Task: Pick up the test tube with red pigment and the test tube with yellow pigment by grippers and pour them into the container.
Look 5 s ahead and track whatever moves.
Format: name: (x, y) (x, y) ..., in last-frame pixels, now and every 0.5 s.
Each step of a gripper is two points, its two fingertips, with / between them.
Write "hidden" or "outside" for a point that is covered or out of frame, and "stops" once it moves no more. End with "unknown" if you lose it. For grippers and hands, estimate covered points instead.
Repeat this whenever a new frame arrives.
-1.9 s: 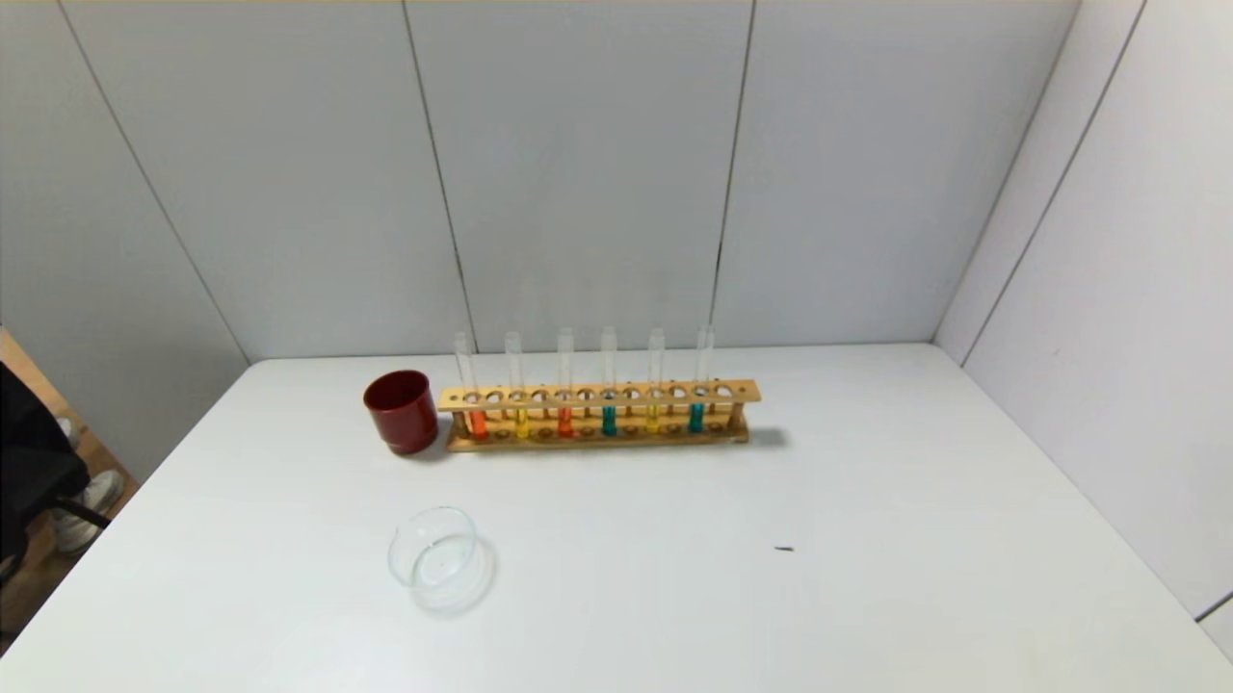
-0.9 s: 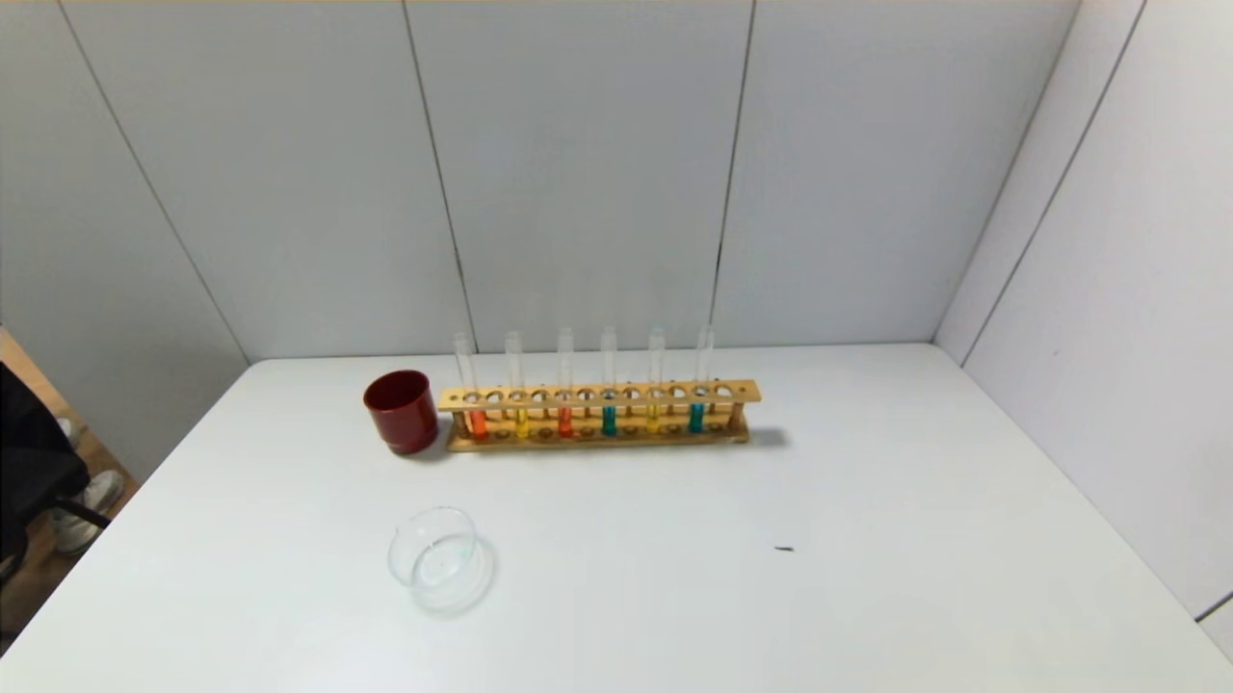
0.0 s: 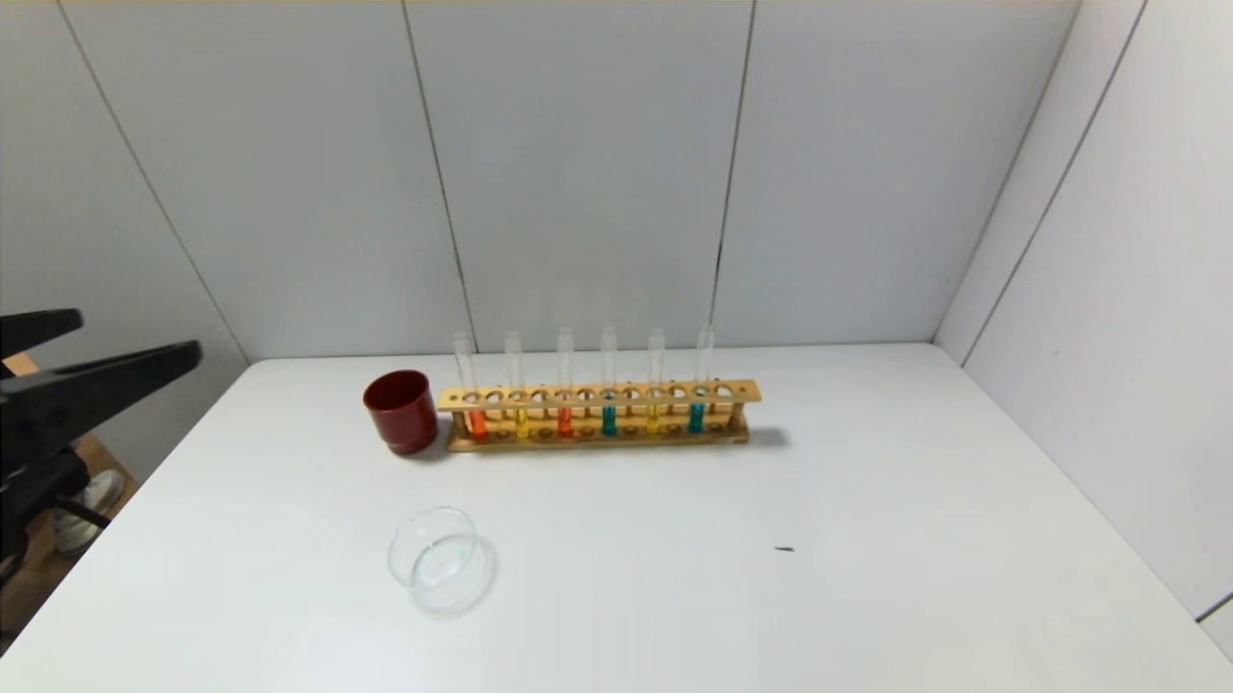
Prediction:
test tube with red pigment: (470, 385) (470, 385) (470, 385) (470, 385) (470, 383) (467, 368) (464, 353) (423, 346) (338, 349) (314, 374) (329, 412)
robot's left gripper: (73, 315)/(185, 337) (303, 313)/(384, 327) (384, 328)/(454, 338) (415, 341)/(478, 350) (436, 345)/(493, 354) (469, 350)/(485, 353) (468, 335)/(479, 336) (440, 262)/(452, 263) (342, 262)/(357, 267) (299, 344)/(313, 354) (343, 370)/(353, 385)

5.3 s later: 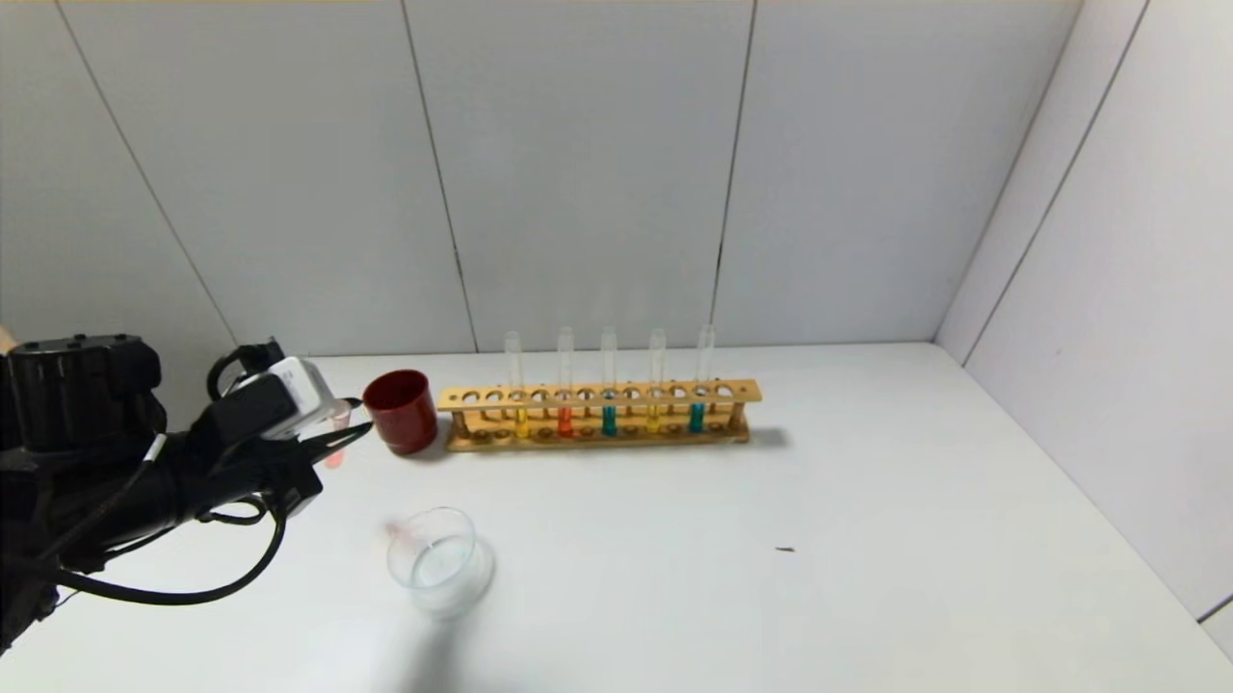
test tube with red pigment: (337, 433) (353, 438) (362, 443) (358, 463) (359, 465) (367, 455) (375, 446) (380, 439) (386, 433) (391, 427) (393, 423)
robot's left gripper: (354, 401)/(363, 415) (363, 416)/(371, 430) (379, 421)/(385, 436) (382, 467)/(385, 482) (383, 462)/(384, 477) (399, 450)/(398, 464) (404, 450)/(402, 463) (412, 440)/(409, 453) stops

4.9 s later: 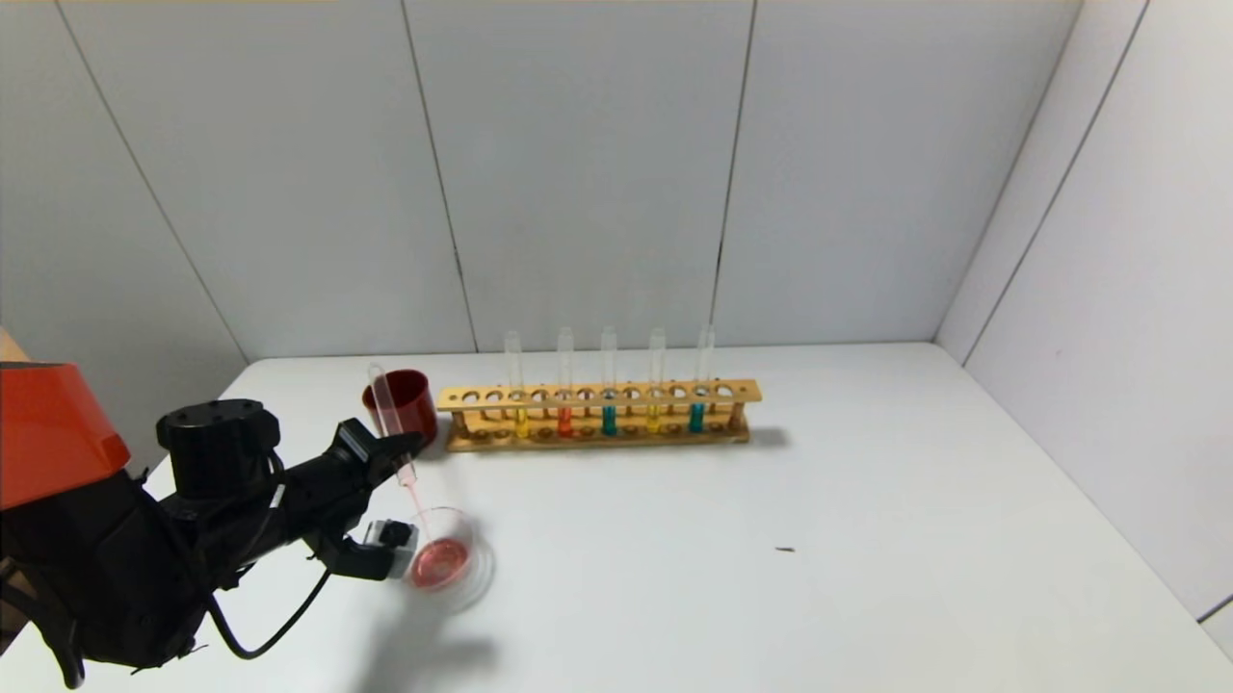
test tube with red pigment: (393, 423) (397, 420) (398, 413) (398, 402) (397, 389) (365, 357) (334, 313) (351, 304) (381, 328) (396, 358) (404, 387)
robot's left gripper: (418, 438)/(414, 449) (421, 436)/(416, 446) (421, 433)/(416, 443) (424, 422)/(419, 431) (422, 410)/(417, 417) (418, 399)/(413, 407) (332, 306)/(338, 320) (318, 269)/(335, 274) (379, 270)/(395, 272) (394, 304)/(408, 306) (404, 328)/(417, 330)

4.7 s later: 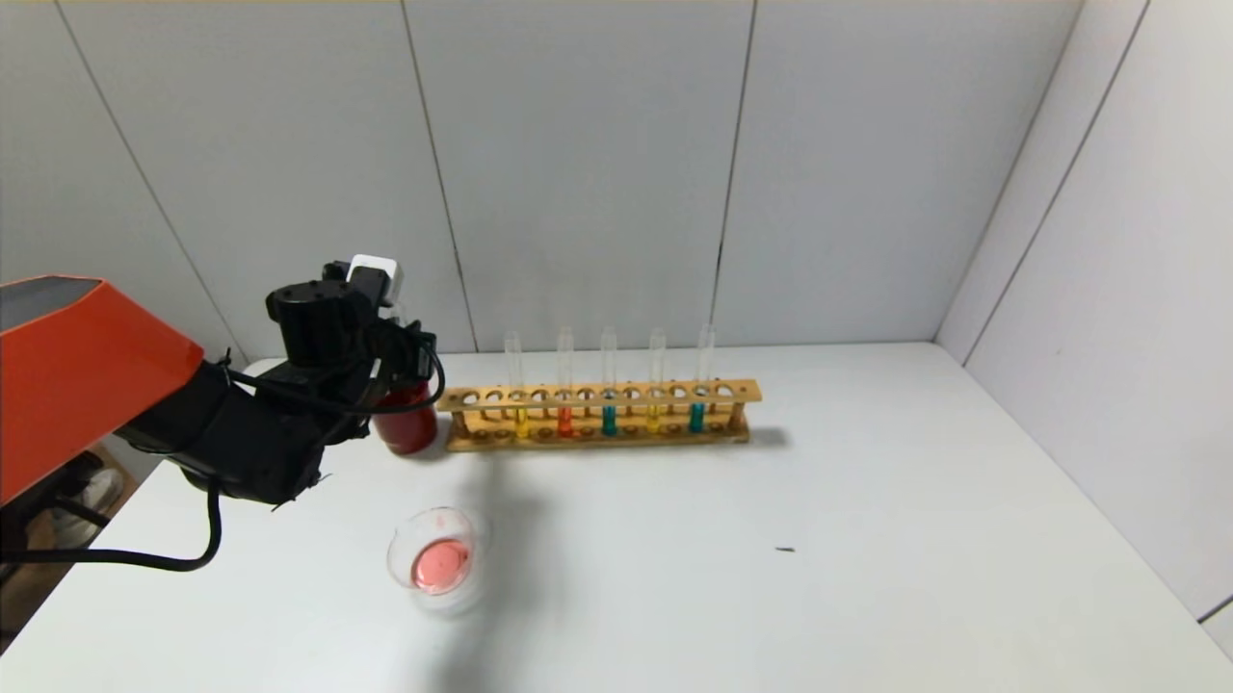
test tube with red pigment: (401, 373) (407, 397) (408, 404) hidden hidden hidden hidden hidden hidden hidden hidden
test tube with yellow pigment: (518, 385) (518, 385) (518, 385) (518, 385) (518, 385) (518, 385) (518, 385) (518, 385) (518, 385) (518, 385) (512, 358)
robot's left gripper: (398, 316)/(412, 317) (406, 339)/(419, 341) (396, 350)/(426, 353) (367, 342)/(443, 352) (350, 306)/(438, 322) (414, 318)/(510, 352) (462, 340)/(548, 357) (461, 339)/(539, 347) (479, 343)/(540, 349) (517, 348)/(529, 350) (514, 325)/(526, 327)

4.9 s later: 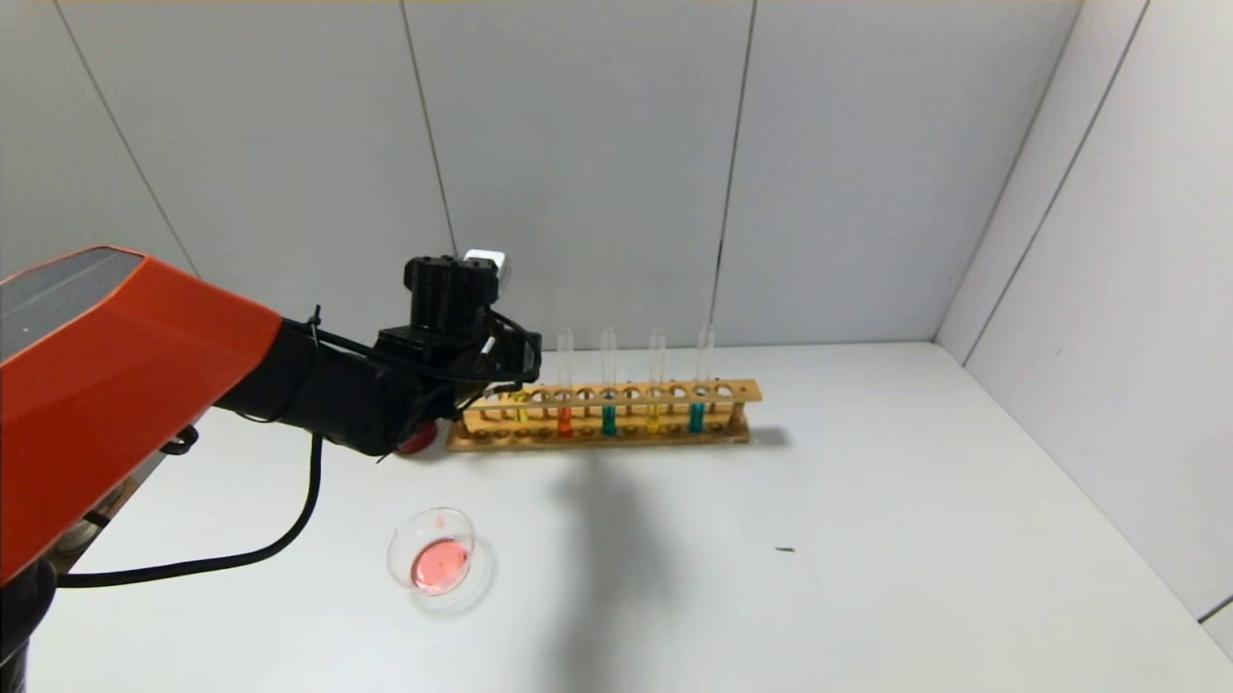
test tube with yellow pigment: (514, 368) (495, 297) (448, 329) (399, 368) (357, 405) (357, 428) (358, 450) (357, 459) (351, 452) (358, 440) (367, 439)
robot's left gripper: (515, 335)/(527, 336) (497, 249)/(510, 252) (450, 235)/(465, 239) (369, 311)/(385, 318) (369, 375)/(382, 387) (410, 426)/(419, 440) (368, 447)/(375, 460) (384, 448)/(389, 463) (375, 449)/(377, 463) (384, 438)/(386, 451) (392, 435)/(392, 447)

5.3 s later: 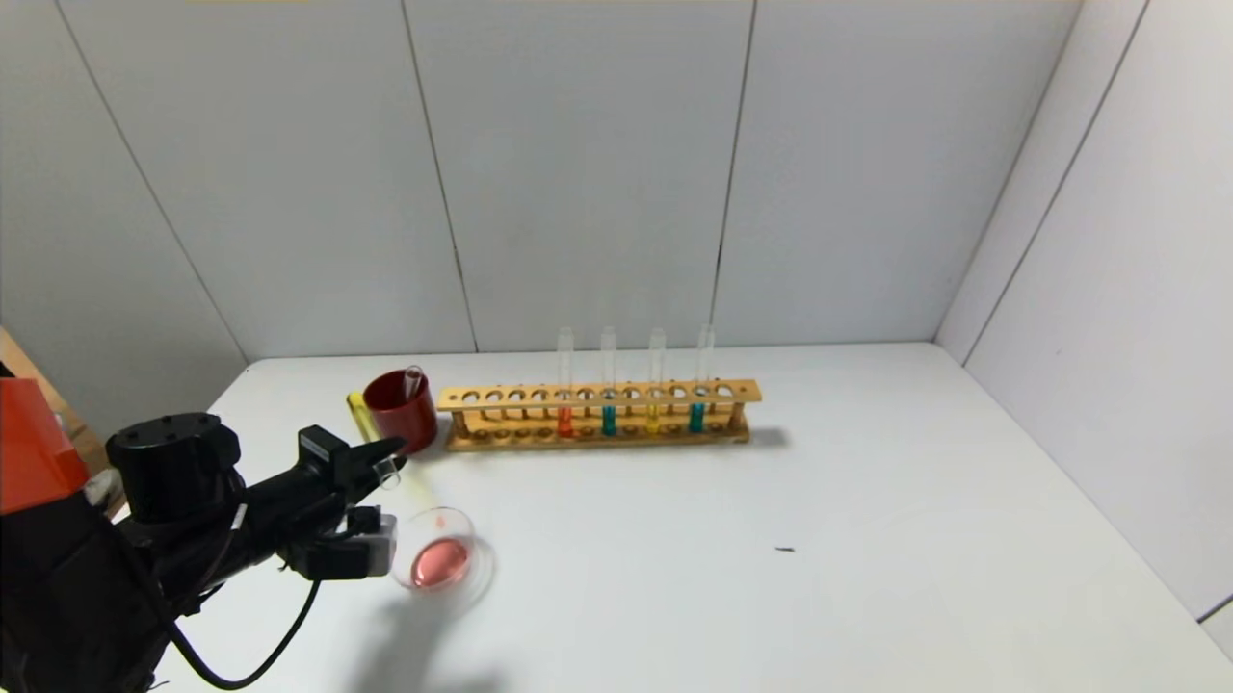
test tube with yellow pigment: (372, 441) (374, 442) (378, 437) (382, 437) (387, 437) (393, 439) (405, 424) (407, 420) (404, 410) (400, 393) (395, 380)
robot's left gripper: (399, 444)/(399, 456) (402, 446)/(401, 458) (405, 444)/(403, 455) (409, 449)/(406, 459) (415, 451)/(412, 461) (419, 452)/(416, 462) (433, 439)/(430, 448) (432, 440)/(428, 449) (432, 432)/(427, 440) (429, 421)/(423, 427) (420, 409)/(414, 414)

